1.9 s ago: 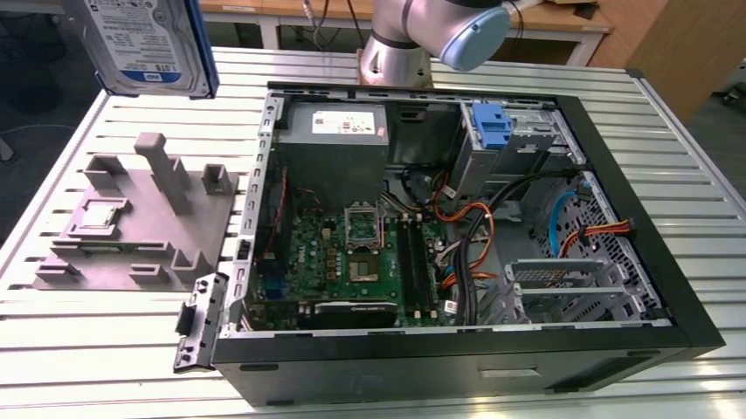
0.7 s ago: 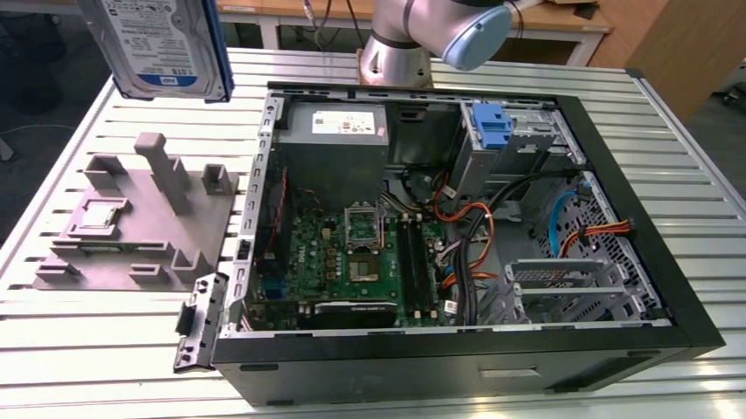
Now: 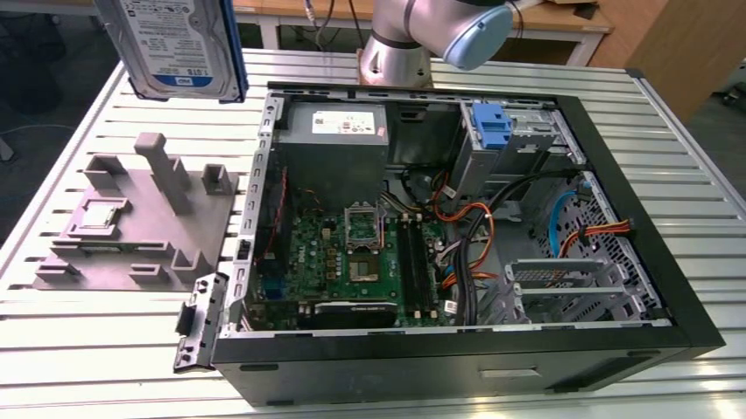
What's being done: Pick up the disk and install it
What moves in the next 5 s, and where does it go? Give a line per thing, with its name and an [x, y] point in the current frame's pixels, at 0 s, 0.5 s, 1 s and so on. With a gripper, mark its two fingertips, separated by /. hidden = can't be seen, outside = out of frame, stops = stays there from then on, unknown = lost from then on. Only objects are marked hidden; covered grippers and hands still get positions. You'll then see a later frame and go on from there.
hard disk in blue caddy: [171, 24] [180, 25] [187, 26] [191, 26] [194, 27] [196, 27] [196, 27] [194, 31] [195, 36] [206, 41] [218, 47]
gripper: outside outside outside outside outside outside outside outside outside outside/[129, 1] outside/[156, 5]

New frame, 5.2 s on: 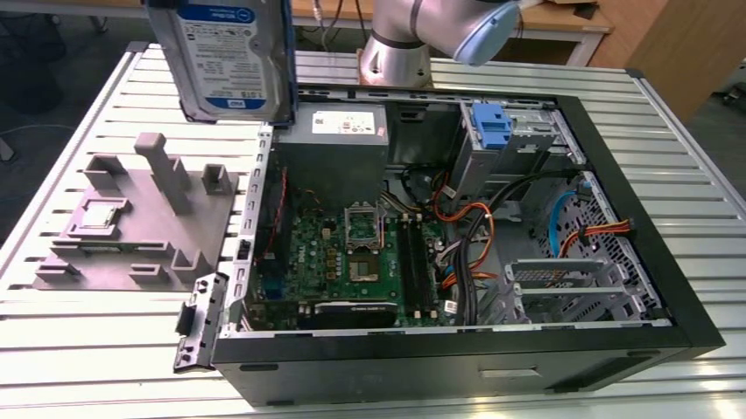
hard disk in blue caddy: [223, 49] [247, 51] [261, 55] [282, 60] [309, 63] [320, 66] [325, 66] [331, 67] [350, 68] [376, 69] [395, 70]
gripper: outside/[168, 6] outside/[197, 9] outside/[213, 15] [239, 4]/[233, 21] [268, 12]/[264, 29] [280, 15]/[277, 32] [281, 15]/[277, 32] [290, 16]/[287, 32] [311, 17]/[309, 34] [337, 19]/[337, 36] [361, 22]/[361, 38]

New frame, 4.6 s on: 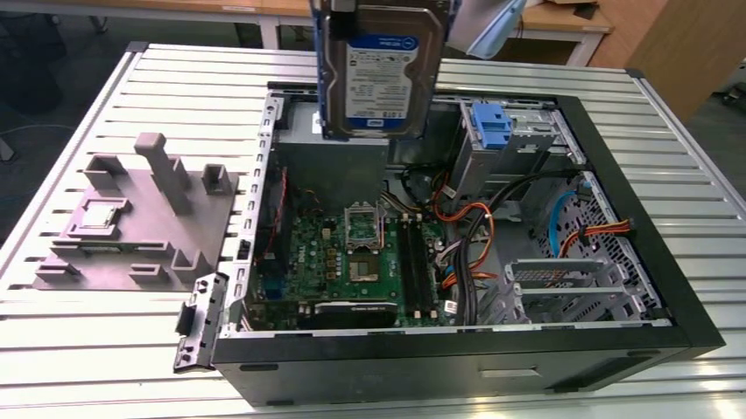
hard disk in blue caddy: [381, 69] [399, 70] [411, 72] [417, 74] [424, 77] [426, 78] [427, 79] [427, 80] [428, 84] [429, 88] [429, 92]
gripper: [343, 20]/[342, 37] [364, 22]/[364, 39] [372, 24]/[374, 41] [377, 28]/[378, 45] [386, 31]/[387, 48] [388, 33]/[389, 50] [388, 33]/[389, 50] [388, 34]/[389, 51] [389, 38]/[390, 55] [390, 42]/[390, 60] [390, 46]/[391, 64]

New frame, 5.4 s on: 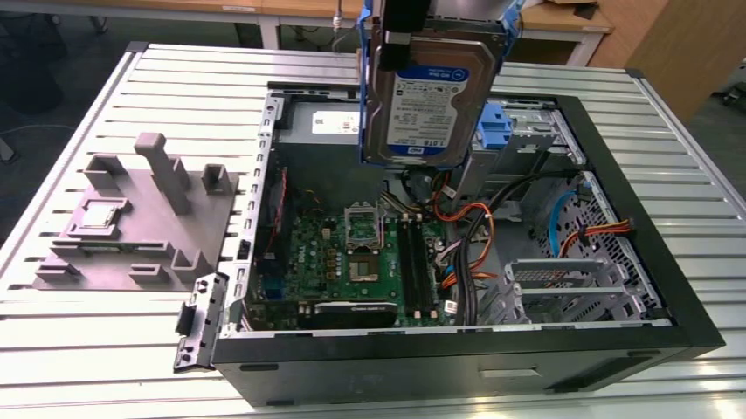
hard disk in blue caddy: [430, 94] [431, 96] [431, 97] [432, 97] [435, 99] [440, 100] [445, 101] [448, 107] [453, 111] [459, 113] [463, 116]
gripper: [390, 48]/[391, 66] [391, 50]/[391, 68] [391, 50]/[391, 68] [391, 50]/[392, 69] [396, 50]/[397, 69] [405, 51]/[406, 69] [407, 52]/[409, 71] [408, 60]/[410, 79] [409, 63]/[412, 83] [417, 65]/[420, 85] [422, 68]/[426, 89]

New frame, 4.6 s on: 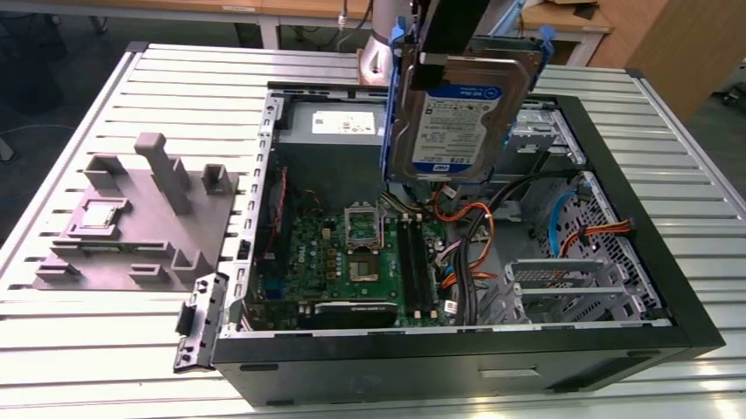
hard disk in blue caddy: [460, 113] [463, 117] [466, 122] [469, 126] [478, 130] [489, 133] [500, 136] [511, 140] [523, 149] [535, 159] [544, 164]
gripper: [419, 65]/[422, 86] [423, 69]/[426, 90] [424, 75]/[428, 96] [427, 79]/[430, 101] [443, 80]/[448, 101] [463, 81]/[469, 102] [468, 83]/[474, 104] [471, 92]/[478, 115] [476, 105]/[483, 130] [489, 114]/[497, 140] [513, 116]/[522, 142]

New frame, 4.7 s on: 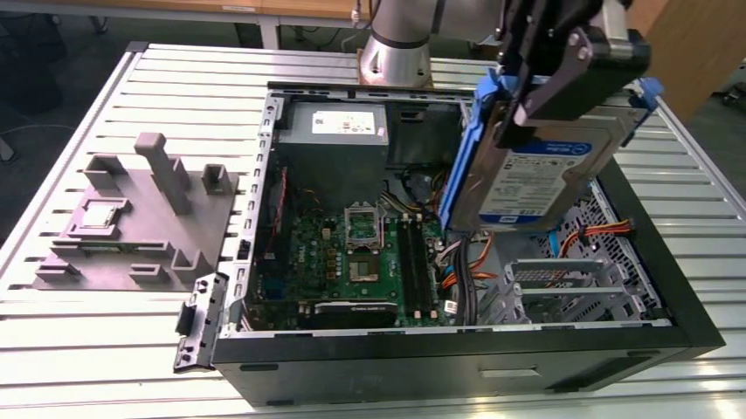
hard disk in blue caddy: [540, 163] [548, 164] [555, 165] [563, 166] [569, 168] [574, 170] [578, 173] [583, 175] stops
gripper: [499, 115]/[507, 141] [520, 117]/[529, 142] [525, 117]/[536, 143] [526, 117]/[536, 143] [526, 117]/[536, 143] [531, 119]/[542, 144] [540, 121]/[551, 146] [545, 126]/[556, 152] [546, 129]/[557, 156] stops

